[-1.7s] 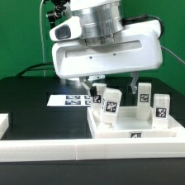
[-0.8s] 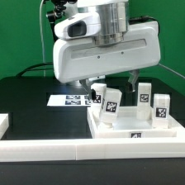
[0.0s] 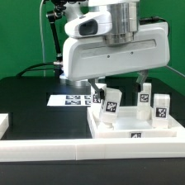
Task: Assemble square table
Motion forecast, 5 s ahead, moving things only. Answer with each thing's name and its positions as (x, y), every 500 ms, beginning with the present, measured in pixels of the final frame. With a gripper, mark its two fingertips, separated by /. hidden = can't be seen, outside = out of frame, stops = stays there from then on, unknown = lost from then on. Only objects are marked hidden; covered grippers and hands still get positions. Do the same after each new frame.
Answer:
gripper: (103, 98)/(134, 92) (98, 99)/(129, 93) (98, 99)/(129, 93) (91, 98)/(123, 95) (93, 100)/(125, 96) (100, 99)/(114, 97) (99, 99)/(113, 97) (98, 98)/(113, 98) (105, 97)/(116, 99) (109, 96)/(116, 99) (107, 94)/(120, 99)

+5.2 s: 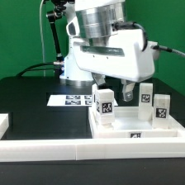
white table leg: (105, 109) (106, 109) (105, 110) (105, 110) (105, 110) (105, 110) (105, 110) (105, 111) (106, 112) (108, 113) (107, 113)
white square tabletop with attached legs: (134, 123) (134, 123) (134, 123) (134, 123) (134, 123) (134, 123) (134, 123) (135, 123) (136, 125) (137, 126) (137, 126)
gripper: (105, 94)/(126, 99) (101, 95)/(130, 97) (93, 100)/(126, 96) (91, 101)/(123, 95) (88, 107)/(122, 101) (98, 106)/(113, 103) (98, 106)/(113, 103) (95, 105)/(110, 104) (96, 104)/(108, 104) (104, 104)/(111, 105) (103, 103)/(118, 105)

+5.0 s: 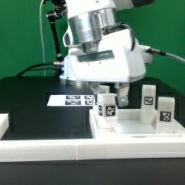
gripper: (103, 103)/(118, 105) (99, 104)/(126, 103) (94, 105)/(128, 102) (95, 106)/(126, 100) (102, 105)/(117, 102) (97, 105)/(112, 102) (97, 105)/(111, 104) (103, 104)/(113, 105) (107, 103)/(113, 105) (100, 103)/(121, 105) (93, 105)/(125, 104)

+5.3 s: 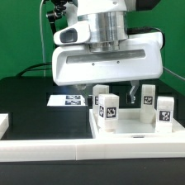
gripper: (93, 105)/(126, 103) (94, 105)/(126, 99) (102, 104)/(118, 101) (101, 104)/(116, 101) (98, 104)/(113, 103) (101, 103)/(112, 104) (100, 103)/(113, 104) (91, 103)/(122, 103) (91, 105)/(125, 102) (94, 107)/(124, 102) (98, 109)/(120, 104)

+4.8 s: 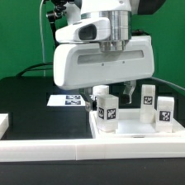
gripper: (95, 110)/(123, 104) (103, 108)/(115, 105) (100, 107)/(115, 106) (98, 108)/(113, 108) (97, 107)/(109, 108) (100, 106)/(108, 109) (101, 106)/(108, 109) (93, 106)/(118, 107) (93, 108)/(125, 107) (93, 108)/(128, 105) (89, 109)/(123, 105)

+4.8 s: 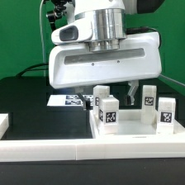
white table leg: (108, 116) (107, 116) (105, 116) (104, 116) (105, 116) (106, 117) stops
gripper: (91, 109)/(125, 105) (95, 109)/(117, 105) (97, 108)/(112, 106) (96, 107)/(109, 107) (104, 105)/(111, 107) (105, 106)/(108, 108) (102, 104)/(116, 108) (98, 105)/(125, 106) (91, 106)/(125, 106) (90, 107)/(124, 104) (100, 106)/(115, 105)

